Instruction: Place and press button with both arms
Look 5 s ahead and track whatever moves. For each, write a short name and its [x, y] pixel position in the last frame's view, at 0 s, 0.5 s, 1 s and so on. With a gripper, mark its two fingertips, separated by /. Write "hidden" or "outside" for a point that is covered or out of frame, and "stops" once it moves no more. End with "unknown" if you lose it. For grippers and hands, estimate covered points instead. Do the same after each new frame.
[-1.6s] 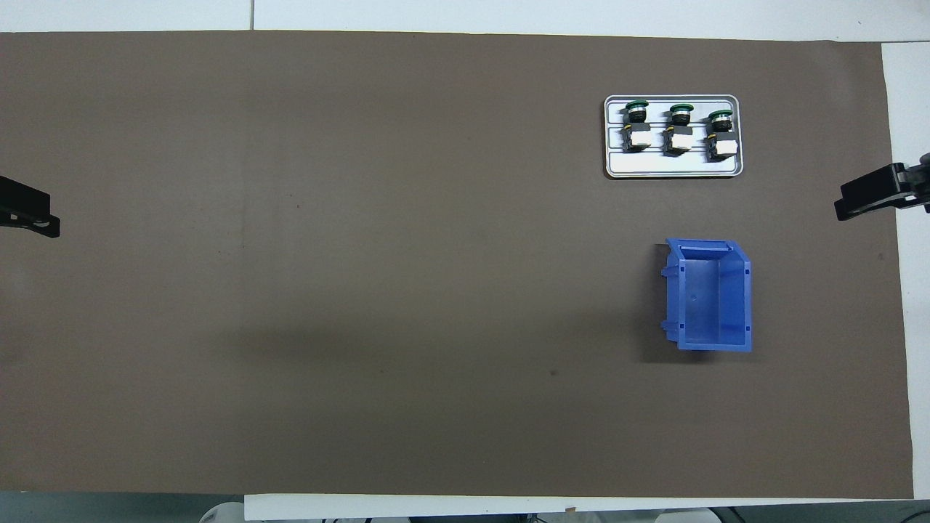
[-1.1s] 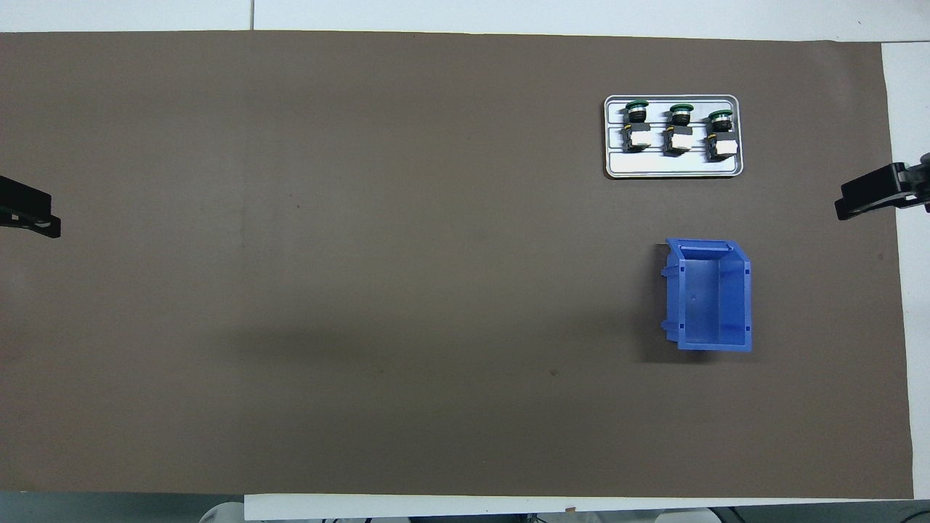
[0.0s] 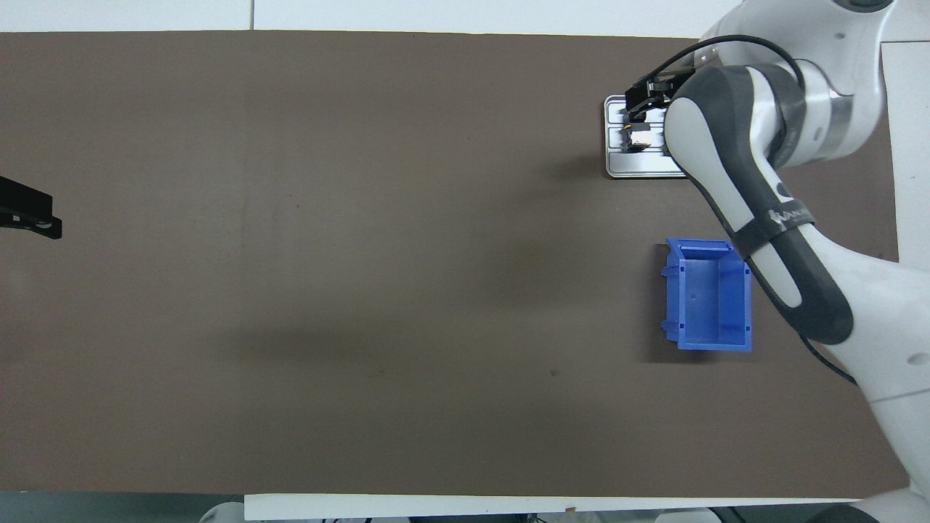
robot's right gripper: [688, 106]/[632, 112] [657, 109]/[610, 113] [657, 130]/[615, 135] [646, 136]/[624, 138] [626, 140]/[603, 139] [493, 212]/[471, 203] [449, 254]/[436, 234] [441, 266]/[438, 244] [413, 287]/[411, 265] [413, 287]/[412, 265] [418, 284]/[406, 233]

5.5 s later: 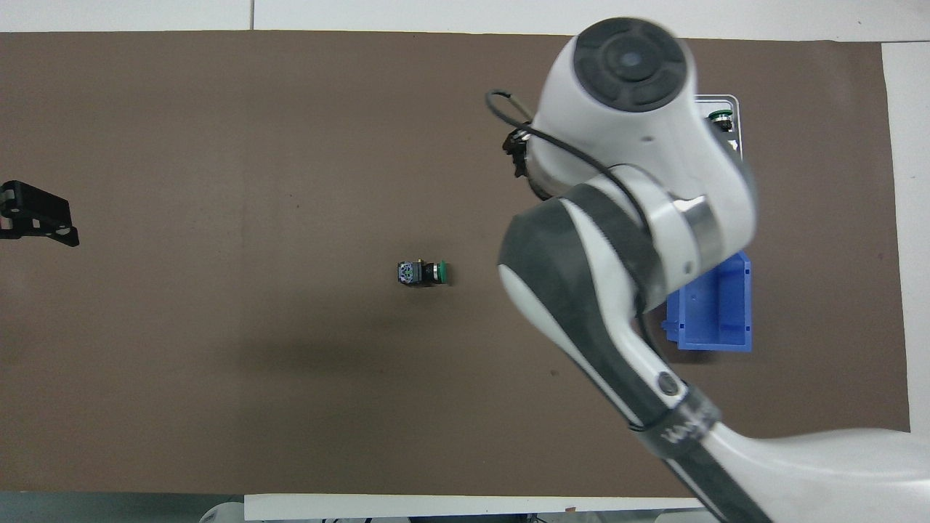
robot's left gripper: [68, 237]/outside [161, 234]/[87, 273] [240, 219]/[183, 270] [353, 212]/[325, 269] [413, 227]/[398, 280] [428, 237]/[417, 287] [431, 244]/[423, 289] [434, 256]/[430, 283] [433, 261]/[430, 279] [425, 247]/[423, 265] [404, 231]/[403, 251]
robot's right gripper: [578, 225]/[534, 173] [801, 190]/[726, 162] [908, 229]/[824, 230] [876, 238]/[796, 247] [885, 230]/[804, 239] stops

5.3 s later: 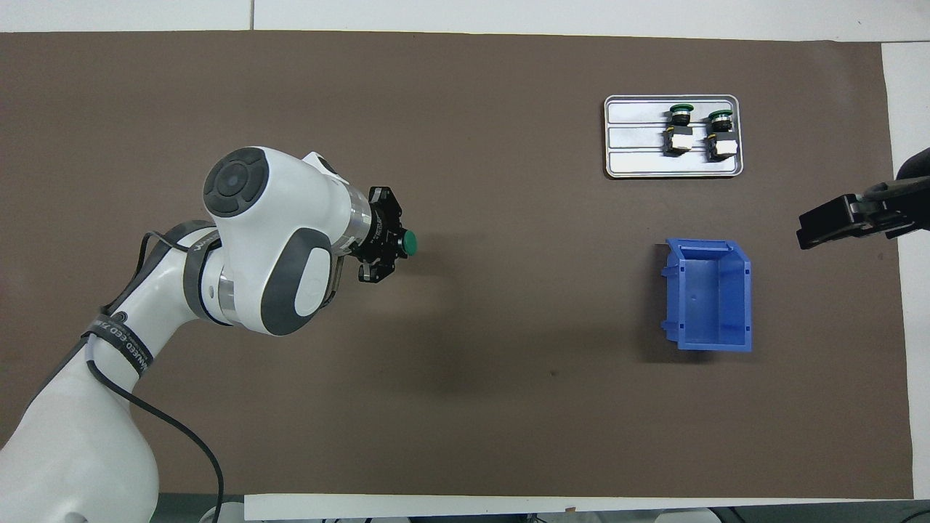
green push button: [400, 243] [393, 238] [389, 237] [389, 240] [389, 245] [386, 249] [386, 250] [382, 253] stops
robot's left gripper: [402, 233]/[399, 252] [396, 228]/[394, 247] [386, 228]/[388, 247] [389, 227]/[393, 246] [388, 233]/[393, 251] [386, 236]/[391, 254] [386, 238]/[391, 256] [381, 234]/[388, 260] [369, 223]/[383, 274] [359, 212]/[377, 265] [356, 212]/[369, 268]
robot's right gripper: [884, 230]/[804, 240] [882, 230]/[802, 240] [882, 230]/[802, 240] [882, 231]/[802, 241] [882, 231]/[802, 241] [882, 231]/[802, 241] [881, 231]/[801, 241] [878, 231]/[798, 242] [879, 231]/[799, 241] [866, 230]/[788, 242] [804, 241]/[789, 244]

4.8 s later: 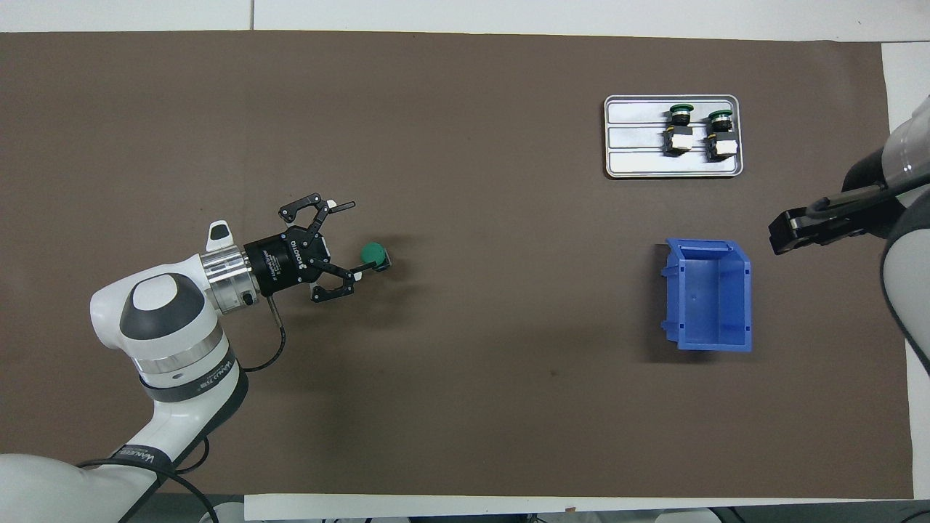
robot's left gripper: [350, 204]/[370, 257] [354, 219]/[358, 277] [350, 222]/[333, 277] [360, 231]/[321, 270] [364, 244]/[357, 249] [369, 241]/[368, 242] [370, 245]/[370, 245] [370, 246]/[370, 246] [372, 248]/[371, 248] [365, 240]/[359, 244] [335, 201]/[288, 230]
robot's right gripper: [818, 237]/[775, 246] [797, 243]/[796, 243] [737, 241]/[737, 241] [691, 234]/[690, 234] [722, 226]/[693, 229] [739, 228]/[678, 235] [747, 228]/[685, 234] [747, 229]/[685, 235] [749, 229]/[684, 235] [750, 226]/[682, 233] [661, 222]/[597, 233]

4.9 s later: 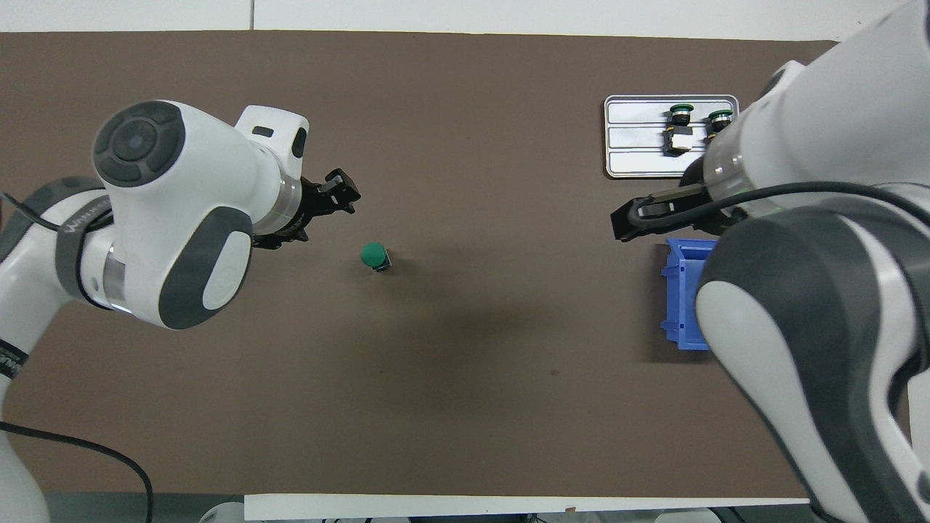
green push button: [376, 257] hidden hidden hidden hidden hidden hidden [703, 224] [716, 234] [718, 252] [709, 274]
robot's left gripper: [345, 207]/[305, 232] [225, 204]/[165, 231] [131, 227]/[62, 250] [68, 230]/outside [50, 232]/outside [45, 232]/outside [28, 232]/outside [33, 232]/outside [32, 233]/outside [41, 233]/outside [41, 228]/outside
robot's right gripper: [686, 222]/[621, 233] [522, 235]/[460, 245] [392, 242]/[338, 254] [389, 238]/[338, 253] [394, 253]/[358, 264] [397, 247]/[377, 252] [615, 197]/[593, 201] [700, 231]/[678, 234] [715, 245]/[694, 247] [717, 265]/[697, 266] [723, 265]/[693, 267]

